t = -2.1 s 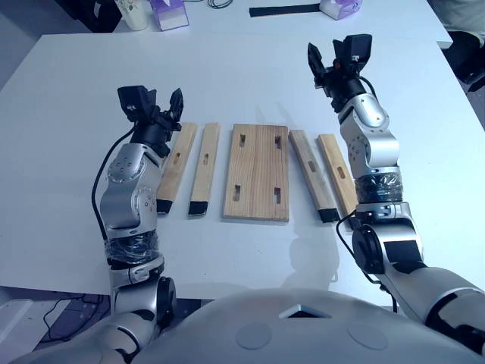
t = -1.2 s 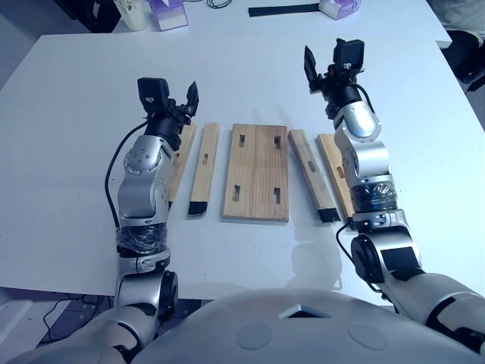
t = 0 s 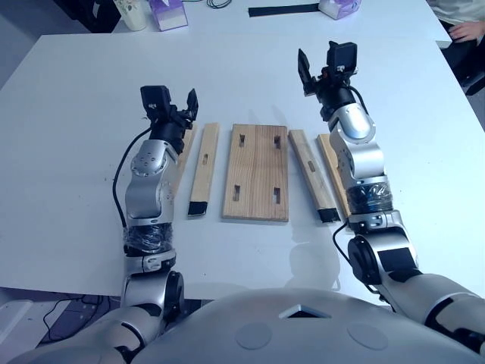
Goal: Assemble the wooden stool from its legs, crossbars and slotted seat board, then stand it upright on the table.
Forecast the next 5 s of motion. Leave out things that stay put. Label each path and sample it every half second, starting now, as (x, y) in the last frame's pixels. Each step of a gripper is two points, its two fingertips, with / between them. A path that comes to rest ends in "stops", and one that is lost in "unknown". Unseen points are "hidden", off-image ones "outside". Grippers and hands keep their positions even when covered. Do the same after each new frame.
short crossbar with two black ends: hidden (152, 174) (152, 174) (152, 174) (152, 174) (141, 138) (178, 52) (226, 24) (256, 48) (282, 75) (307, 103)
left gripper: (167, 89)/(194, 88) (120, 108)/(148, 113) (143, 165)/(164, 171) (136, 167)/(158, 171) (138, 174)/(158, 180) (132, 153)/(144, 155) (170, 64)/(184, 69) (214, 38)/(228, 48) (237, 72)/(250, 86) (232, 70)/(247, 78) (220, 60)/(237, 58)
right gripper: (299, 49)/(330, 41) (319, 55)/(350, 50) (333, 62)/(365, 58) (332, 67)/(363, 64) (332, 67)/(363, 64) (321, 57)/(350, 52) (300, 20)/(321, 18) (281, 0)/(294, 0) (263, 0)/(273, 0) (277, 37)/(284, 33) (299, 84)/(303, 74)

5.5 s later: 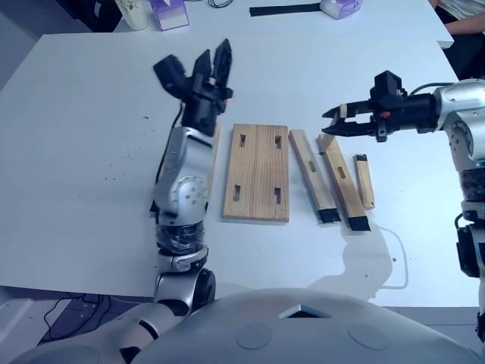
short crossbar with two black ends: (332, 130) (339, 141) (345, 151) (350, 155) (349, 155) (351, 152) (356, 149) (356, 148) (357, 147) (356, 151) (358, 152)
left gripper: (208, 49)/(227, 39) (219, 54)/(239, 46) (231, 59)/(251, 53) (236, 61)/(257, 56) (237, 60)/(257, 55) (236, 56)/(257, 51) (234, 51)/(256, 45) (232, 50)/(254, 44) (229, 50)/(250, 45) (219, 48)/(241, 42) (219, 49)/(241, 42)
right gripper: (321, 130)/(322, 115) (328, 142)/(328, 127) (335, 153)/(333, 139) (341, 159)/(338, 145) (340, 158)/(337, 145) (341, 153)/(340, 140) (345, 147)/(346, 134) (345, 146)/(346, 134) (348, 149)/(350, 136) (359, 154)/(363, 133) (340, 83)/(348, 59)

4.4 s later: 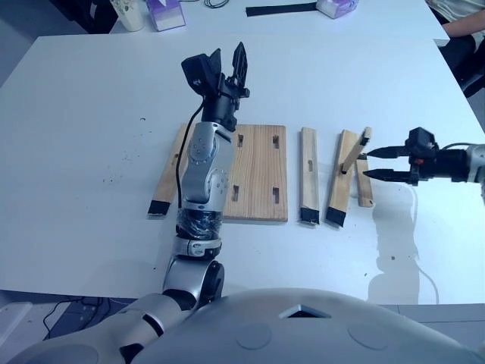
left gripper: (220, 48)/(242, 42) (218, 48)/(240, 41) (223, 54)/(244, 48) (223, 54)/(244, 49) (221, 55)/(242, 49) (216, 51)/(237, 44) (210, 47)/(231, 39) (183, 49)/(205, 38) (156, 52)/(179, 38) (133, 54)/(156, 37) (123, 55)/(143, 34)
right gripper: (363, 173)/(366, 154) (345, 77)/(352, 51) (323, 108)/(332, 89) (333, 99)/(341, 80) (322, 89)/(330, 68) (316, 95)/(325, 74) (311, 100)/(319, 80) (320, 134)/(325, 113) (330, 168)/(330, 146) (338, 194)/(337, 172) (336, 187)/(349, 172)

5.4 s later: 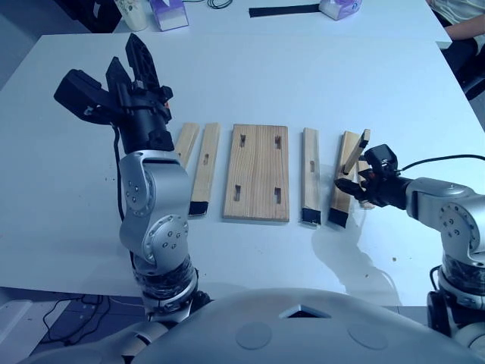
wooden leg with black tip: (344, 179) (343, 179) (349, 179) (332, 115) (319, 63) (311, 30) (305, 14) (299, 12) (282, 32) (265, 54) (259, 50)
short crossbar with two black ends: (356, 151) (355, 151) (355, 153) (356, 87) (356, 48) hidden hidden hidden hidden (317, 17) (308, 16)
left gripper: (115, 56)/(133, 33) (133, 42)/(155, 21) (127, 49)/(149, 28) (118, 55)/(137, 33) (126, 46)/(147, 29) (162, 15)/(190, 9) (192, 0)/(223, 0) (218, 0)/(246, 0) (245, 0)/(269, 9) (267, 0)/(286, 17) (263, 0)/(278, 15)
right gripper: (334, 182)/(358, 172) (327, 185)/(353, 178) (340, 190)/(361, 180) (326, 133)/(346, 126) (313, 83)/(333, 78) (302, 41)/(322, 38) (297, 24)/(314, 17) (296, 31)/(310, 12) (292, 66)/(300, 38) (289, 101)/(293, 67) (288, 98)/(291, 65)

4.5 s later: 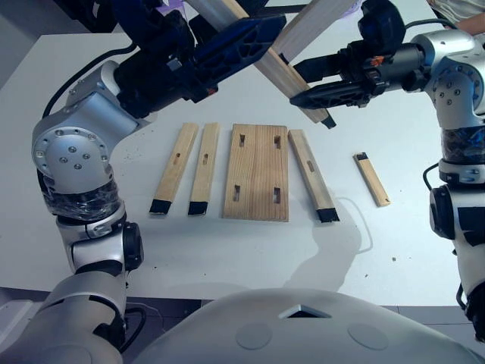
slotted wooden seat board: (257, 173) (257, 173) (257, 173) (257, 173) (257, 173) (257, 173) (258, 173) (259, 171) (260, 166) (261, 162) (261, 161)
wooden leg with black tip: (265, 54) (259, 50) (212, 69) (188, 120) (195, 147) (200, 151) (203, 157) (207, 159) (212, 158) stops
short crossbar with two black ends: (317, 17) (308, 16) (276, 47) (249, 115) (248, 149) (255, 154) (258, 162) (261, 165) stops
left gripper: (267, 0)/(286, 17) (263, 0)/(278, 15) (228, 37)/(239, 59) (210, 103)/(216, 128) (217, 133)/(220, 158) (224, 137)/(226, 162) (227, 144)/(228, 170) (231, 147)/(231, 173) (235, 148)/(234, 172) (233, 148)/(233, 171) (205, 146)/(212, 167)
right gripper: (289, 101)/(293, 67) (288, 98)/(291, 65) (314, 94)/(322, 67) (331, 88)/(345, 65) (331, 81)/(346, 59) (331, 76)/(345, 55) (329, 77)/(342, 56) (322, 84)/(335, 64) (312, 95)/(325, 76) (306, 102)/(320, 86) (316, 99)/(331, 85)

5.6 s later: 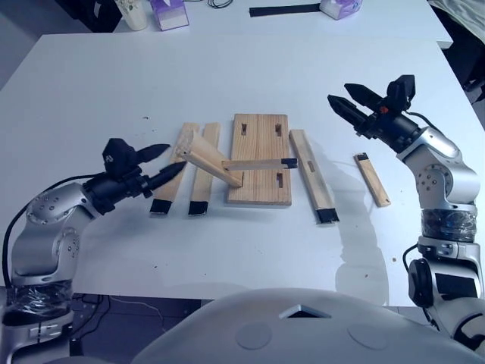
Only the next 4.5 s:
wooden leg with black tip: (174, 168) (174, 168) (174, 168) hidden hidden hidden (277, 36) (279, 39) (282, 44) (283, 47)
left gripper: (171, 145)/(187, 162) (164, 161)/(187, 171) (161, 171)/(186, 177) outside outside outside (258, 28)/(283, 66) (256, 37)/(280, 74) (253, 52)/(275, 87) (252, 61)/(271, 96)
right gripper: (328, 96)/(344, 84) (326, 98)/(344, 90) (331, 83)/(351, 78) (346, 42)/(370, 39) (362, 0)/(390, 0) outside outside outside outside outside

